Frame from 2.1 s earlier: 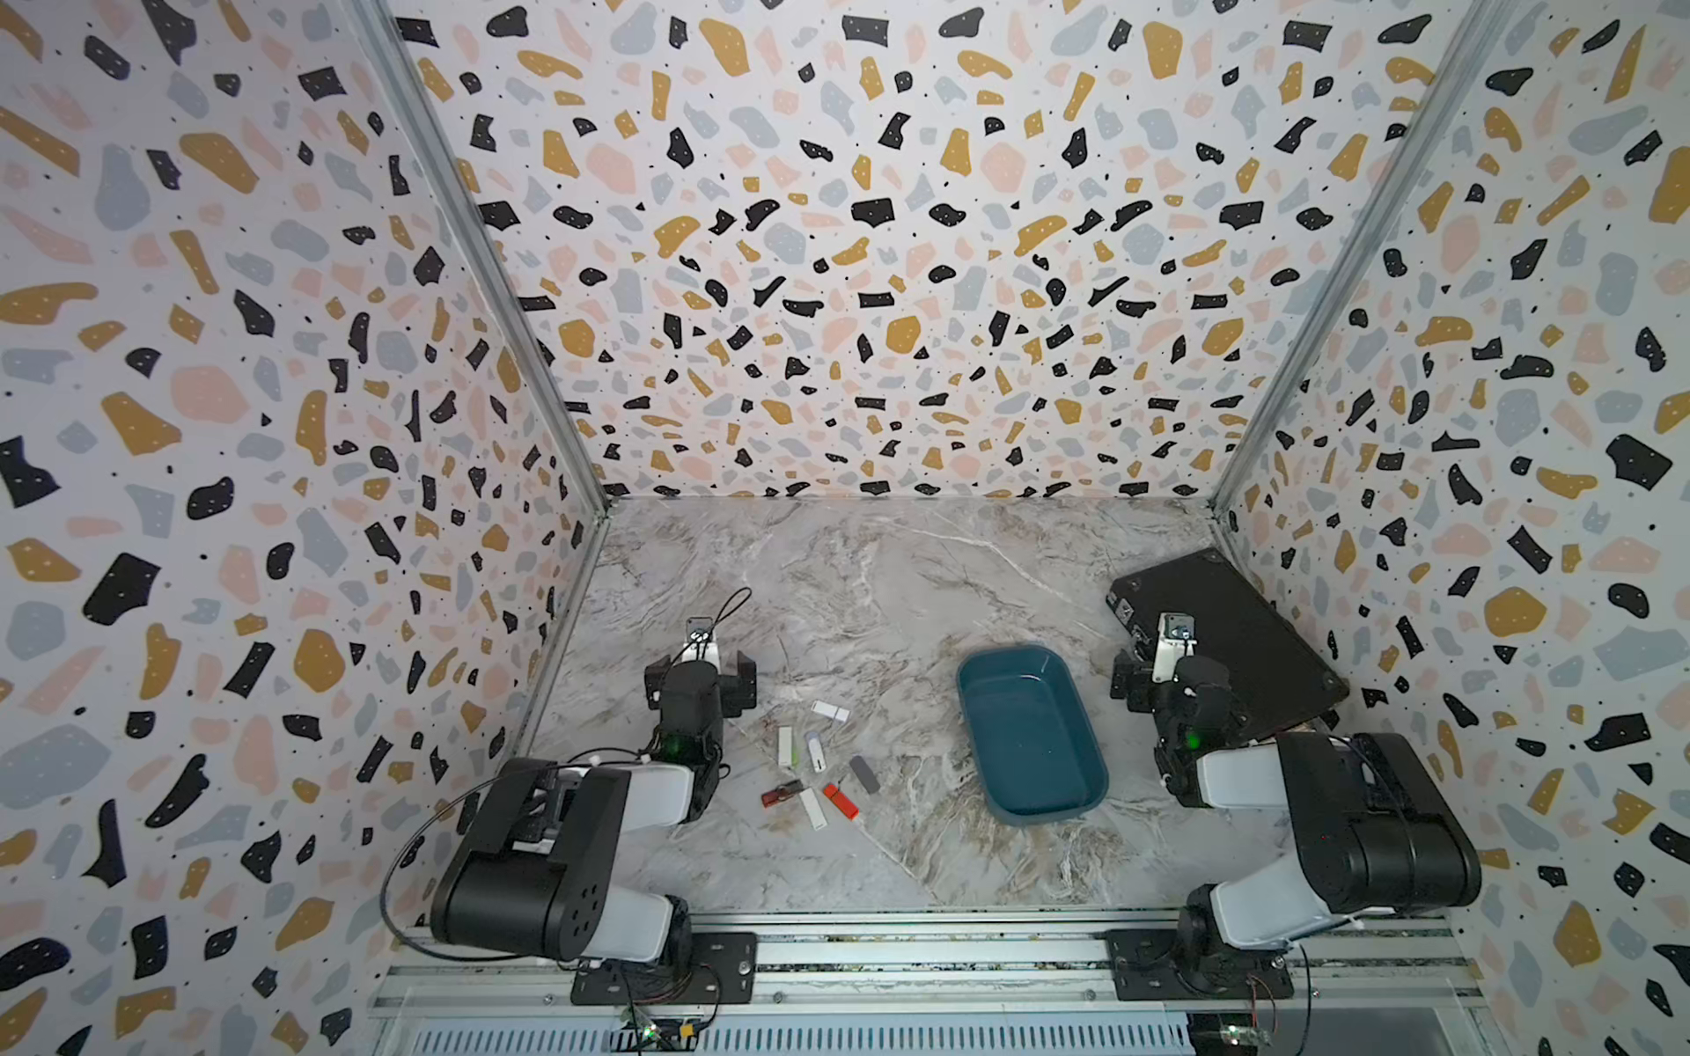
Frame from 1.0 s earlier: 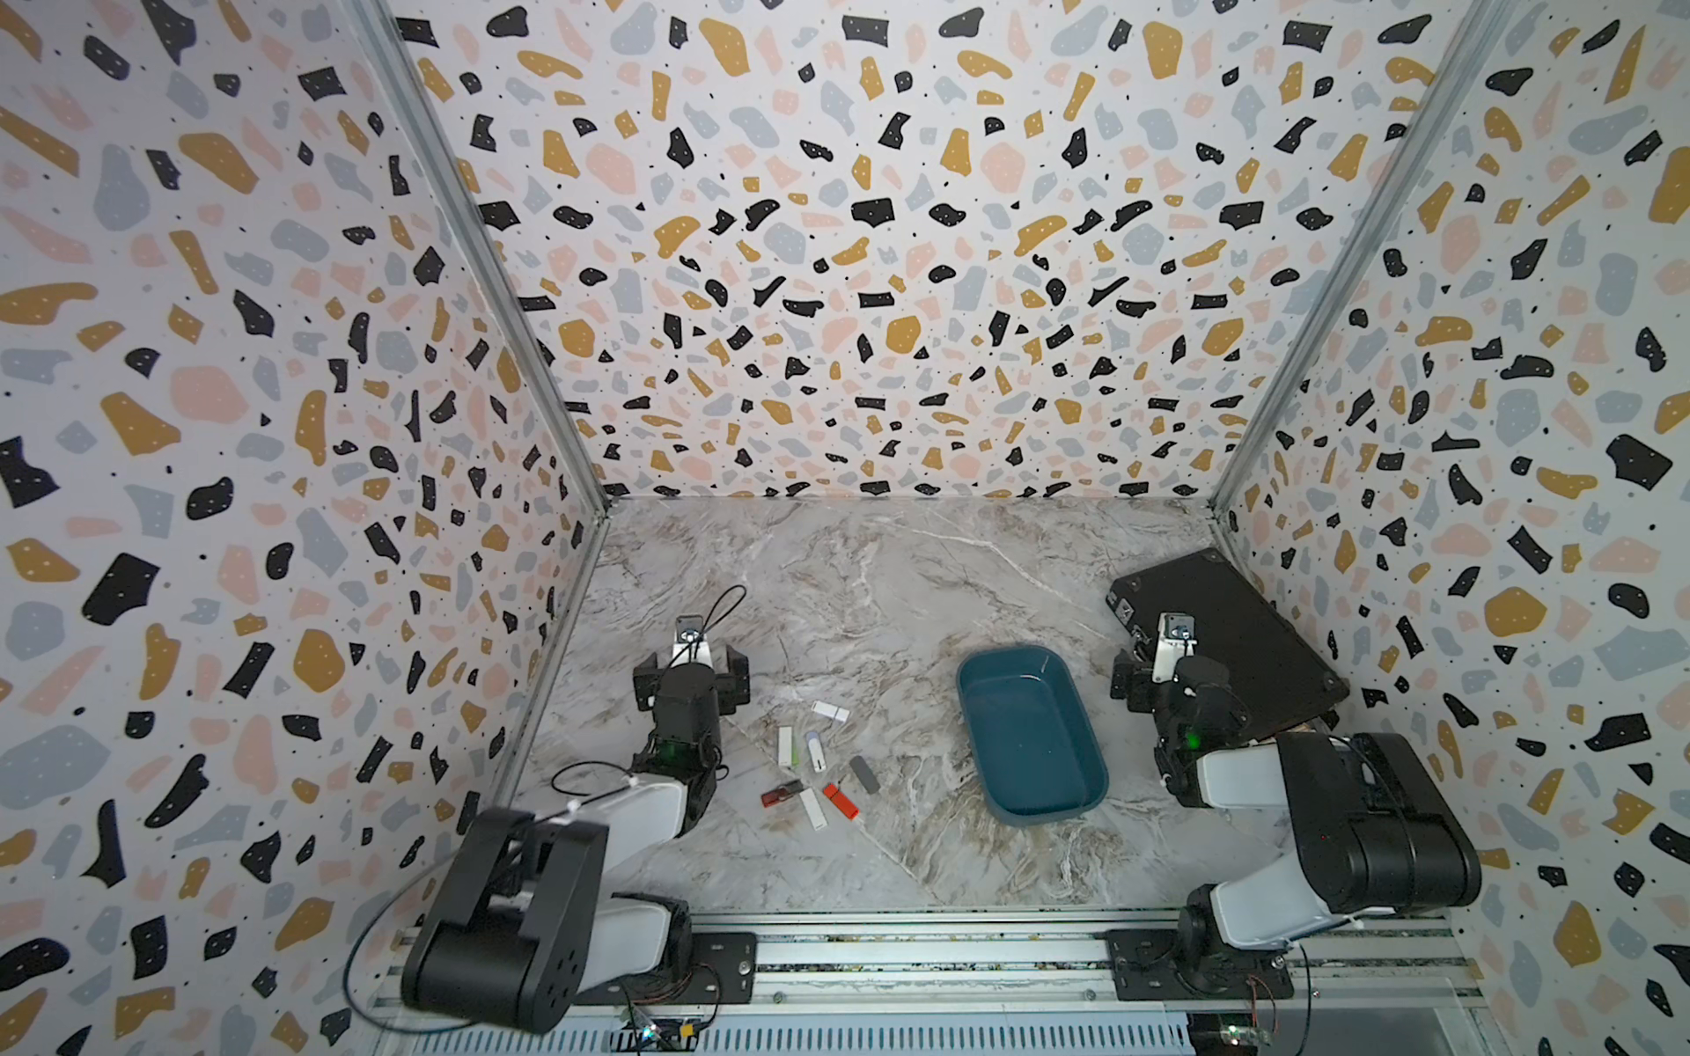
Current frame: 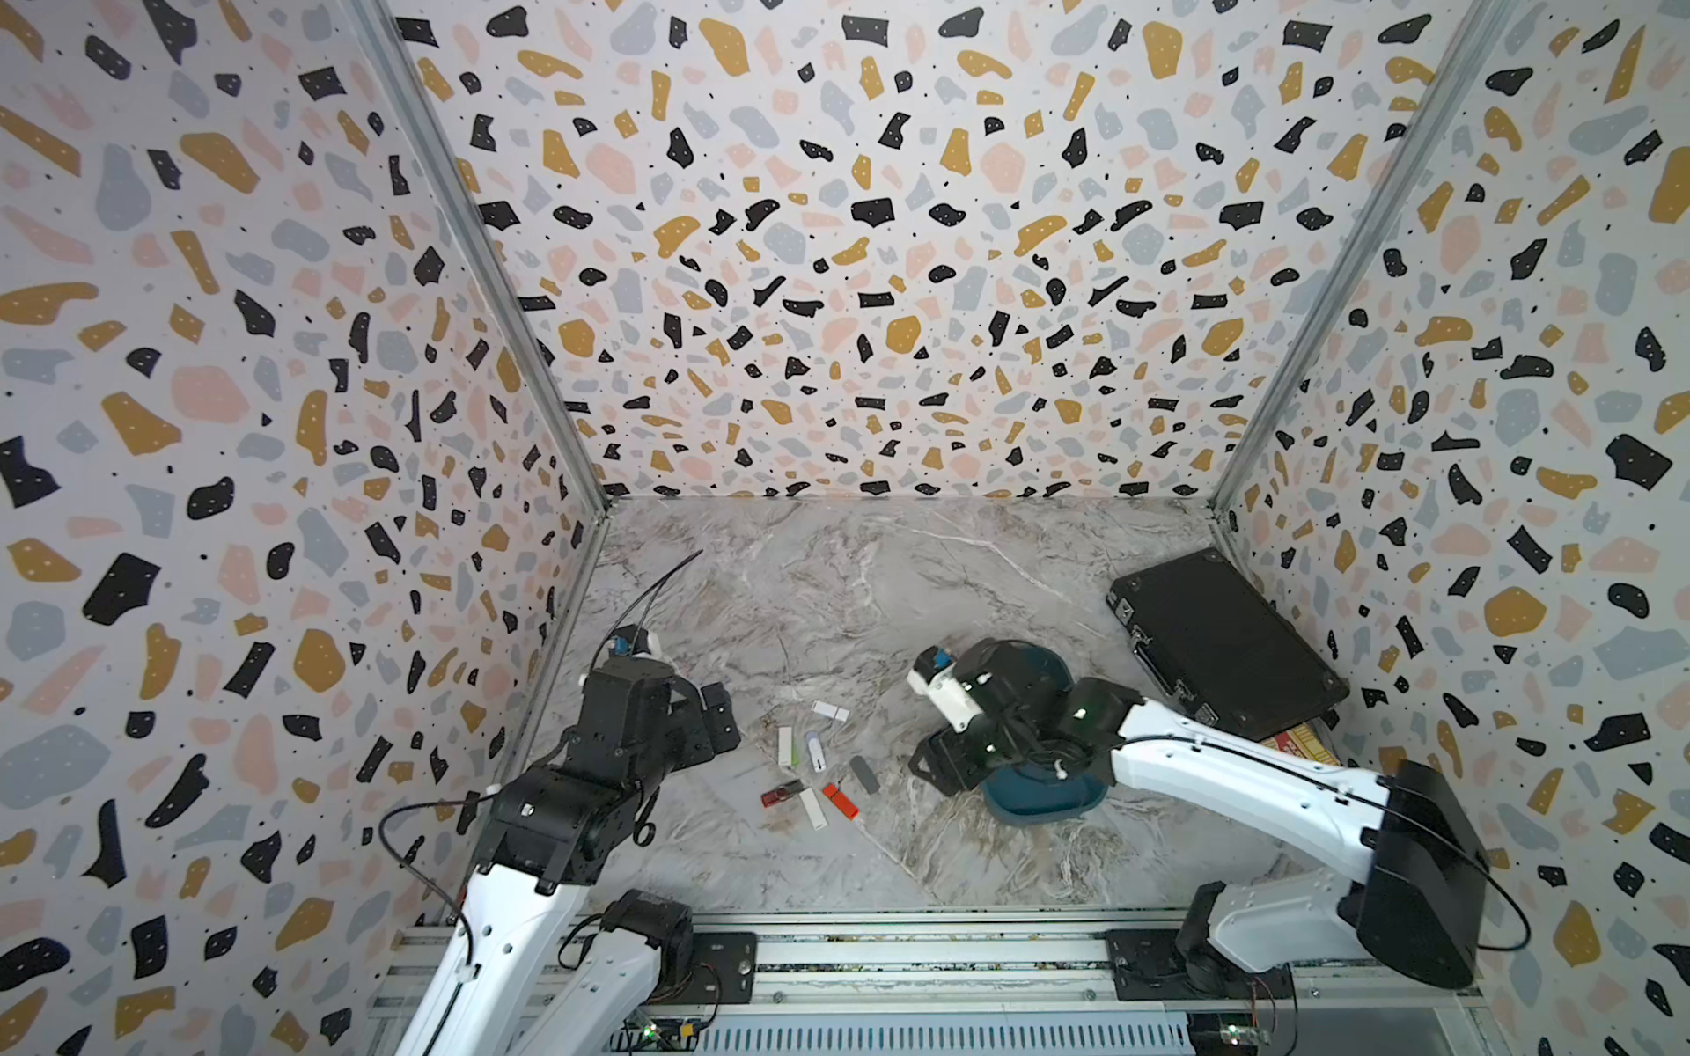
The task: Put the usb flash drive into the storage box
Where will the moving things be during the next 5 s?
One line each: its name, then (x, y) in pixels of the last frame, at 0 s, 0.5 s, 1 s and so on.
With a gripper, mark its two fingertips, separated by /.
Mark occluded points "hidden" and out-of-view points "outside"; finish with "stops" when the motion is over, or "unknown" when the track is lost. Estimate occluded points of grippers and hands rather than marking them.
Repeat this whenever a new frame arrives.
gray usb flash drive: (863, 774) hidden hidden hidden hidden hidden hidden (1027, 694) stops
left gripper: (718, 686)/(734, 742) (721, 694)/(734, 747) (716, 697)/(729, 750) (716, 697)/(729, 750) (725, 697)/(738, 749) (744, 706)/(754, 752) (763, 721)/(769, 757) (776, 740)/(783, 767) (774, 753)/(798, 756) (776, 757)/(800, 757) (814, 748)/(835, 748)
right gripper: (916, 763)/(945, 789) (858, 808)/(887, 837) (845, 792)/(871, 816) (843, 787)/(867, 811) (896, 734)/(914, 750) (993, 674)/(1009, 689) (1017, 686)/(1034, 704) stops

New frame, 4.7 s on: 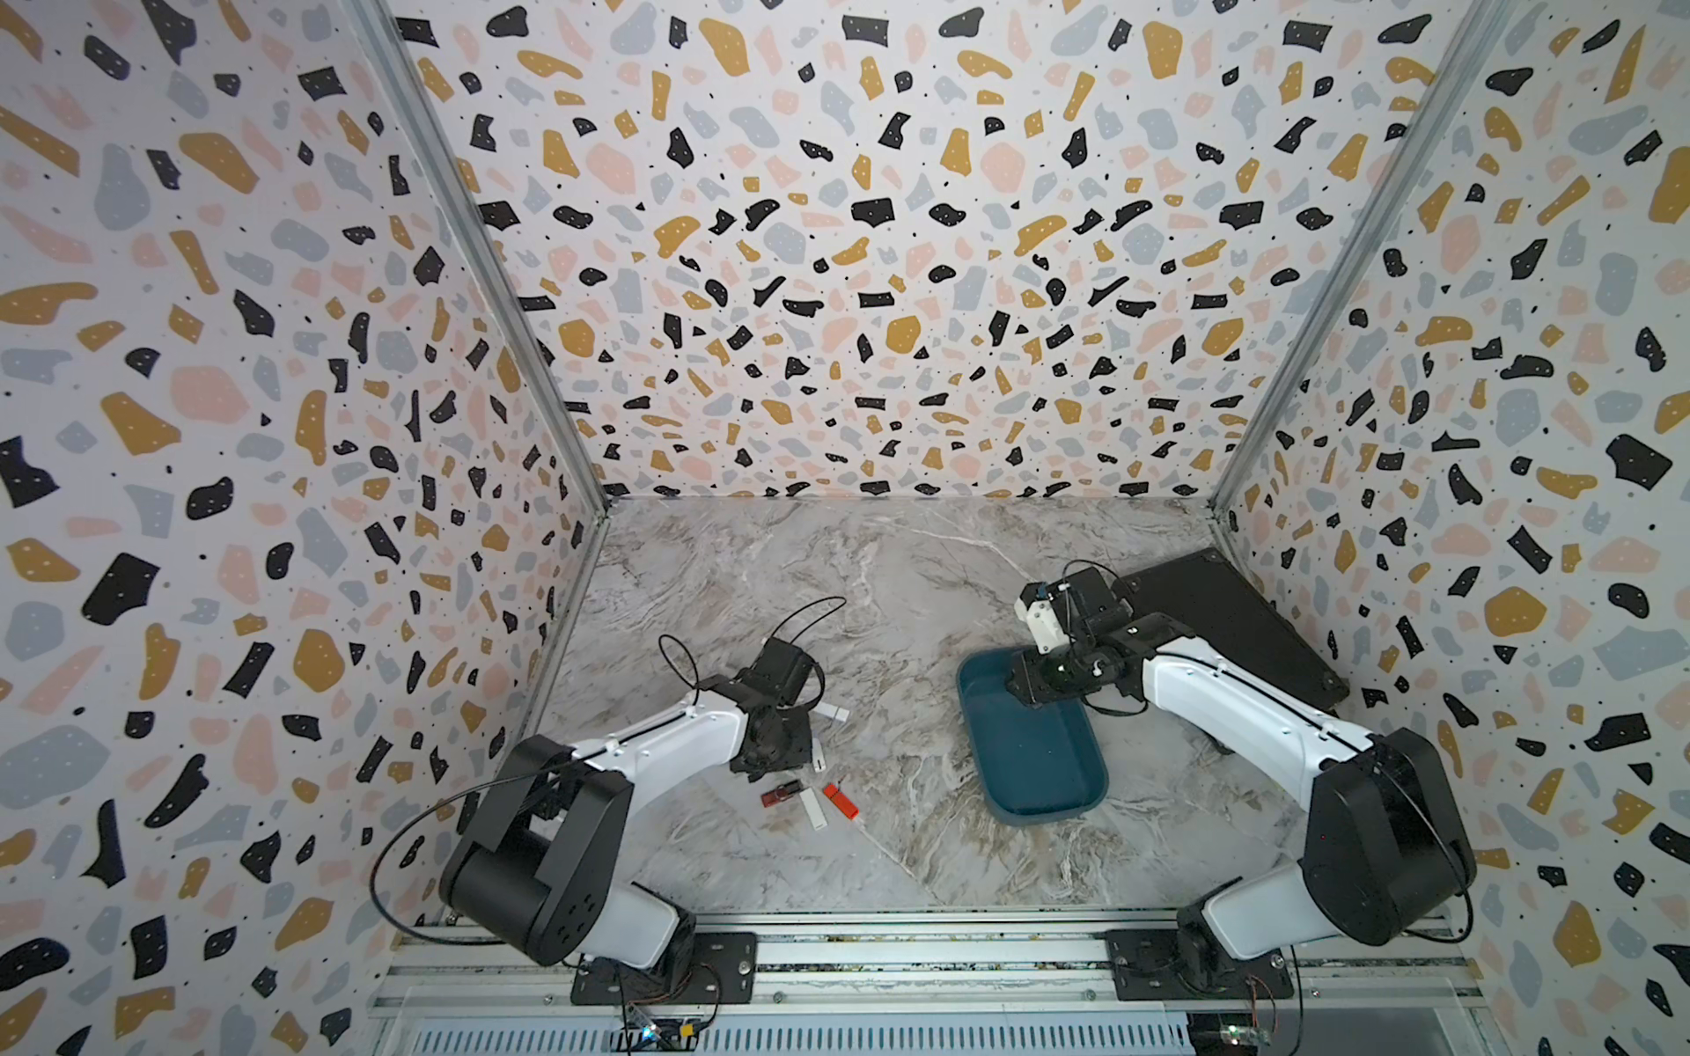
left gripper: (776, 758)/(800, 758) (833, 743)/(853, 743) (924, 739)/(943, 740) (1018, 742)/(1047, 746) (909, 709)/(939, 714) (794, 673)/(821, 678) (707, 711)/(718, 751) (703, 727)/(714, 769) (706, 727)/(715, 769) (711, 724)/(719, 767) (719, 719)/(727, 763)
right gripper: (1006, 678)/(1030, 702) (1014, 675)/(1036, 698) (1058, 663)/(1080, 686) (1117, 649)/(1141, 671) (1063, 653)/(1086, 675) (1005, 657)/(1028, 681) (849, 717)/(880, 742) (822, 712)/(852, 735) (820, 714)/(844, 731) (858, 686)/(880, 704) (951, 678)/(971, 695)

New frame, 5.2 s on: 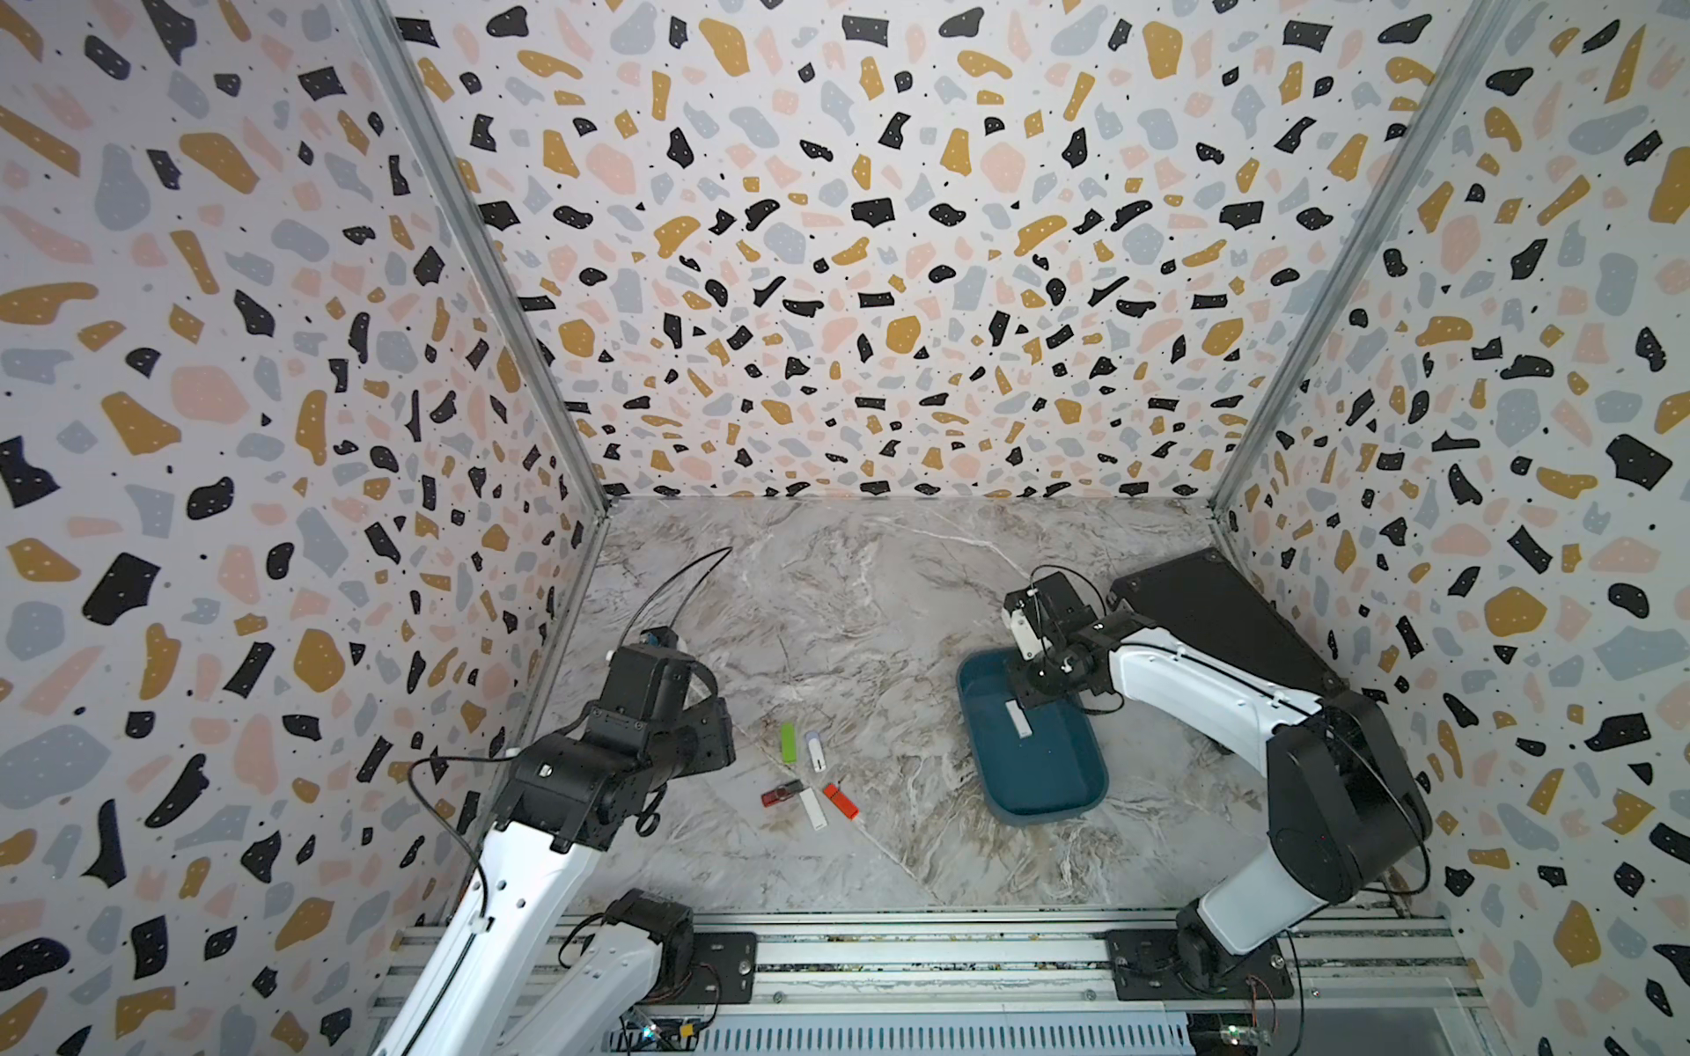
green usb flash drive: (787, 742) (787, 742) (787, 742) hidden hidden hidden hidden hidden hidden (985, 729) hidden
left gripper: (723, 715)/(731, 760) (753, 710)/(763, 750) (774, 742)/(803, 742) (776, 755)/(805, 755) (784, 750)/(805, 750) (808, 737)/(830, 737) (982, 758)/(1001, 755) (1017, 760)/(1038, 760) (996, 737)/(1030, 737) (784, 695)/(805, 715) (719, 714)/(731, 750)
right gripper: (1011, 686)/(1030, 702) (996, 697)/(1014, 713) (993, 686)/(1017, 708) (993, 681)/(1017, 705) (995, 680)/(1019, 704) (1006, 674)/(1028, 698) (1104, 657)/(1125, 681) (1122, 673)/(1146, 694) (1120, 671)/(1143, 694) (1018, 695)/(1040, 719) (844, 761)/(871, 789)

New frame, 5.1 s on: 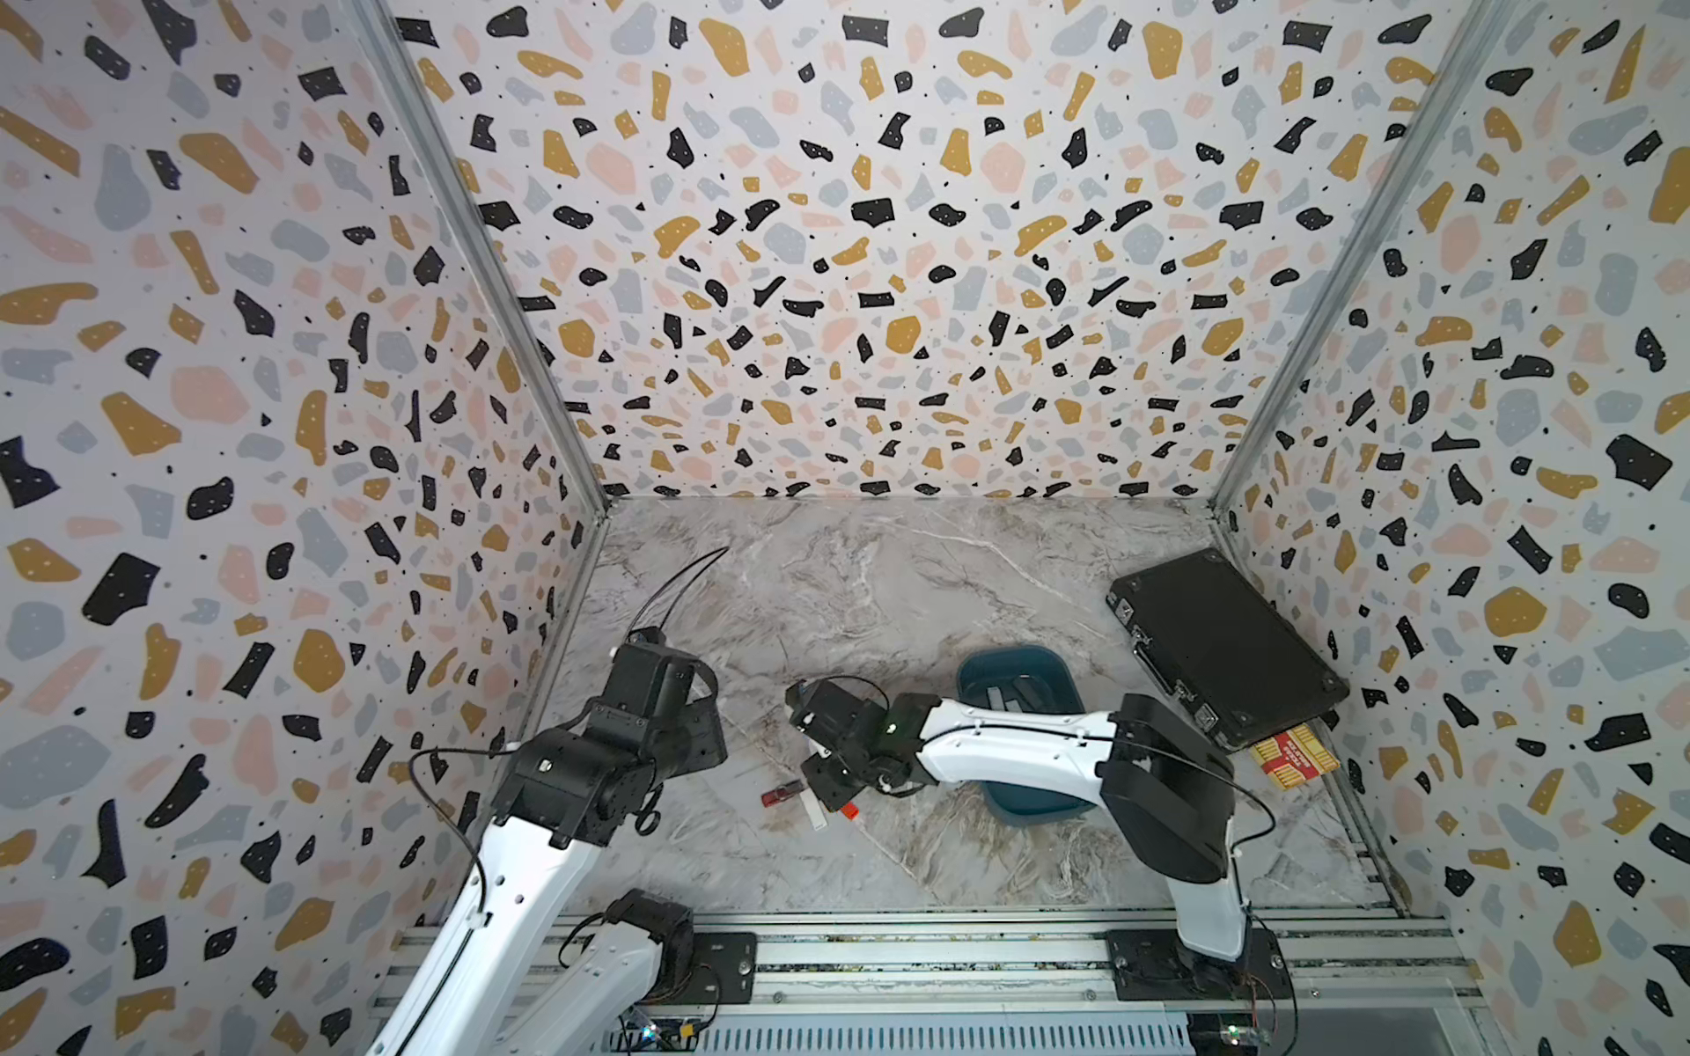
left gripper: (713, 721)/(723, 760) (713, 723)/(723, 763) (713, 723)/(723, 763) (726, 718)/(734, 760) (786, 735)/(795, 767) (807, 794)/(835, 791) (824, 818)/(854, 814) (835, 823)/(869, 820) (843, 813)/(870, 811) (847, 802)/(868, 799) (844, 795)/(865, 792)
right gripper: (805, 776)/(835, 805) (792, 766)/(821, 787) (795, 768)/(813, 784) (885, 684)/(903, 702) (1036, 695)/(1055, 710) stops

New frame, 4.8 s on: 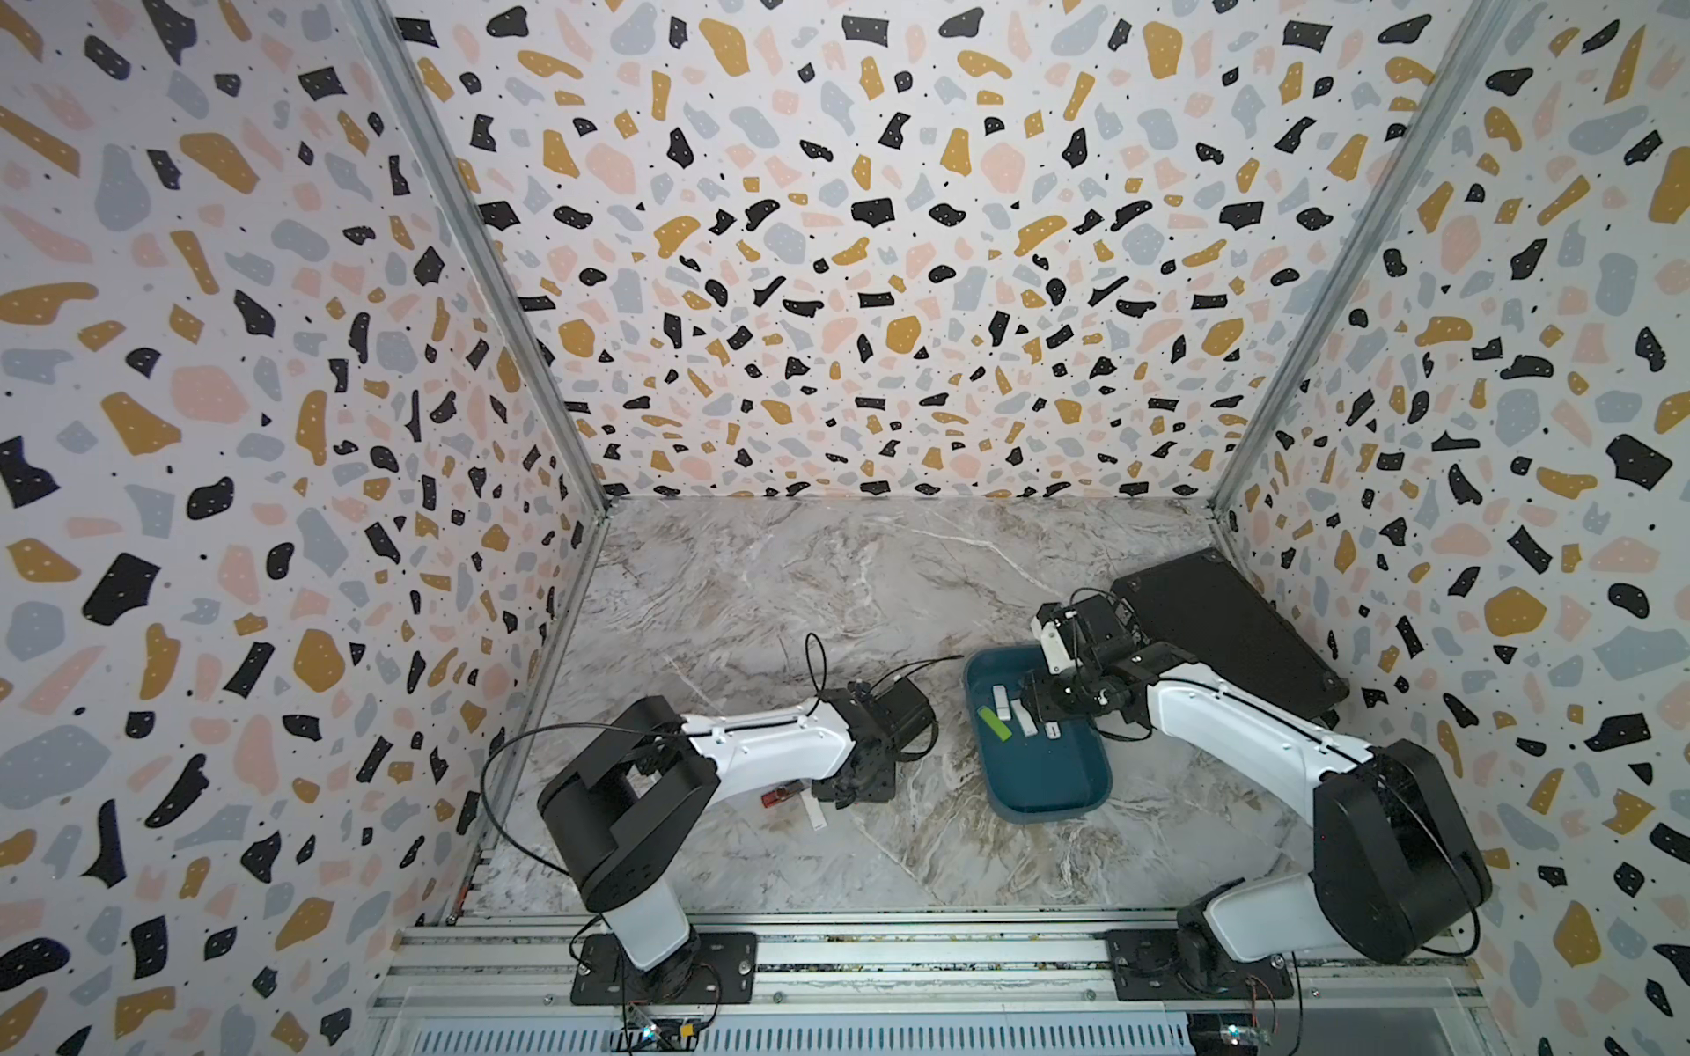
left gripper: (845, 795)/(866, 792) (842, 795)/(863, 792) (958, 771)/(977, 766) (1019, 771)/(1043, 768) (988, 750)/(1019, 739) (700, 657)/(718, 697) (688, 669)/(708, 709) (684, 671)/(705, 711) (686, 673)/(707, 712) (727, 682)/(744, 723) (771, 708)/(787, 738)
right gripper: (1027, 694)/(1051, 718) (1027, 694)/(1051, 718) (1077, 675)/(1101, 699) (1117, 671)/(1141, 694) (1114, 673)/(1138, 697) (903, 737)/(927, 763) (812, 810)/(840, 838) (784, 828)/(811, 853) (791, 824)/(811, 842) (927, 714)/(944, 732) (1013, 707)/(1031, 724)

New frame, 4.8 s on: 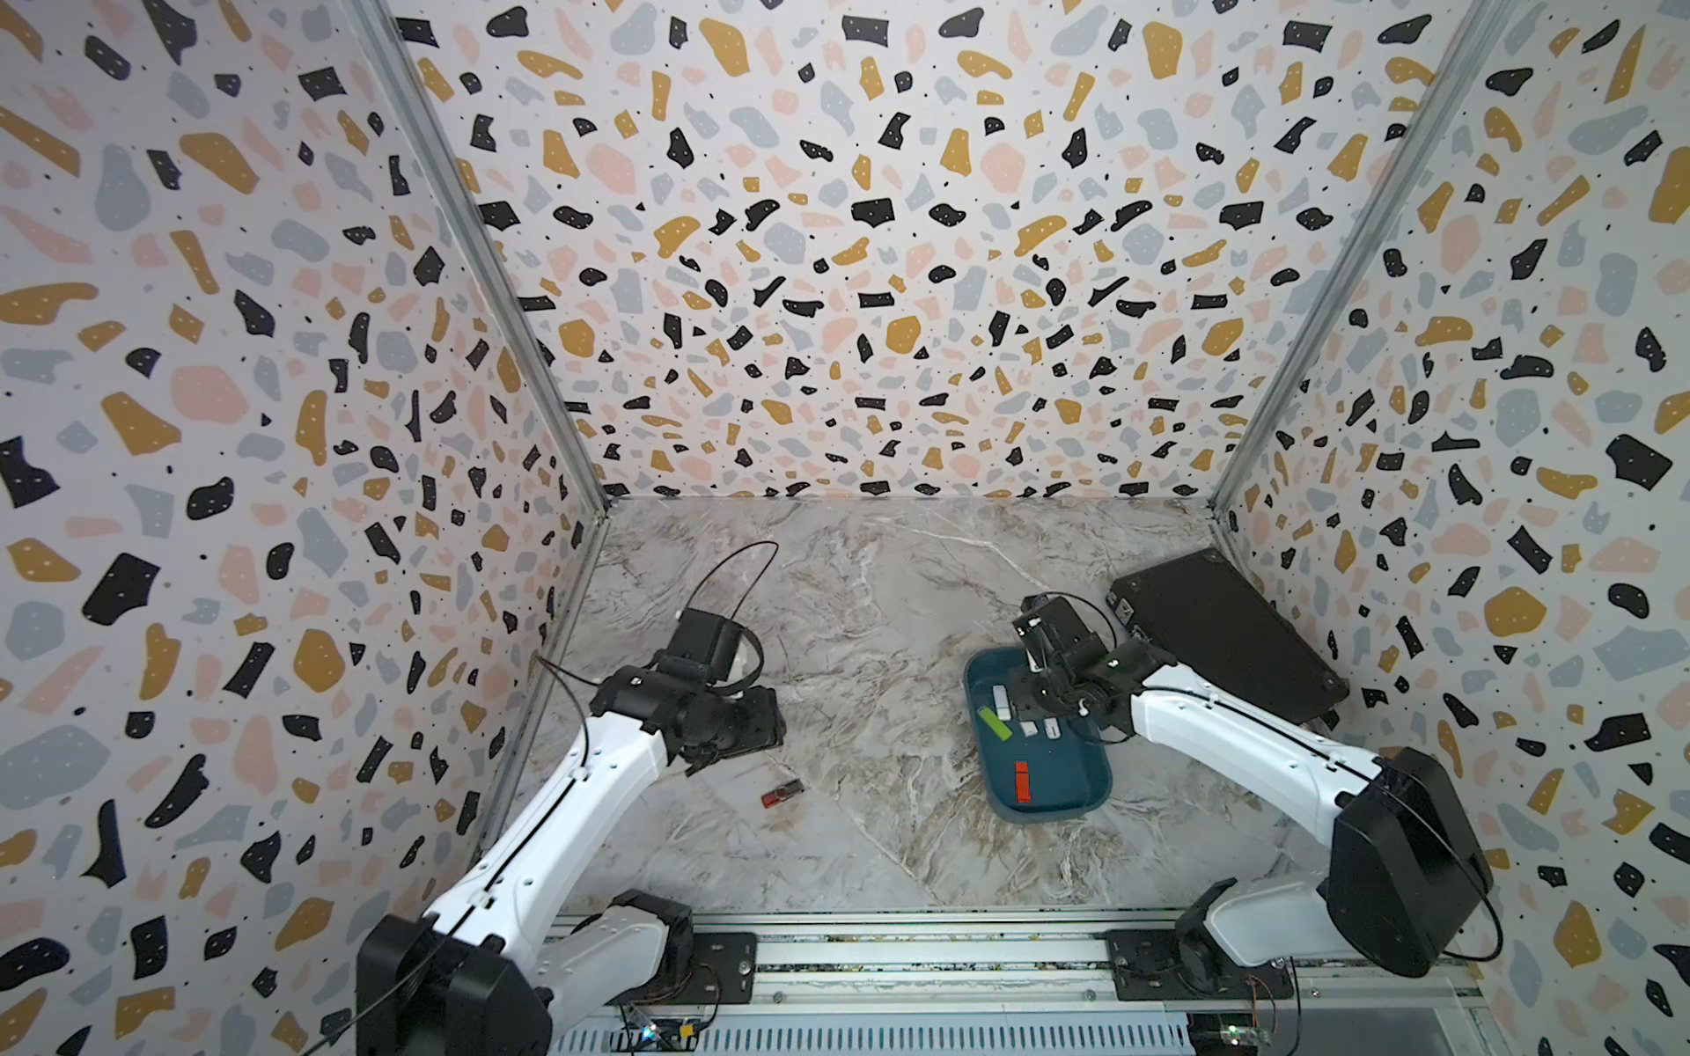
red and black usb flash drive: (782, 792) (782, 792) (782, 792) (782, 792) hidden hidden hidden hidden hidden (1009, 781) (1009, 781)
left gripper: (768, 694)/(782, 737) (773, 724)/(793, 739) (774, 758)/(803, 752) (775, 803)/(809, 793) (783, 813)/(815, 806) (783, 803)/(809, 798) (812, 793)/(833, 790) (948, 779)/(969, 777) (980, 768)/(1006, 763) (832, 732)/(885, 725) (653, 712)/(739, 709)
right gripper: (1011, 697)/(1027, 713) (1014, 717)/(1036, 736) (1017, 734)/(1043, 755) (1017, 733)/(1043, 754) (1017, 731)/(1043, 752) (1018, 730)/(1045, 751) (1032, 714)/(1055, 738) (1086, 670)/(1101, 701) (1126, 673)/(1151, 698) (1131, 669)/(1177, 686) (1128, 671)/(1205, 674)

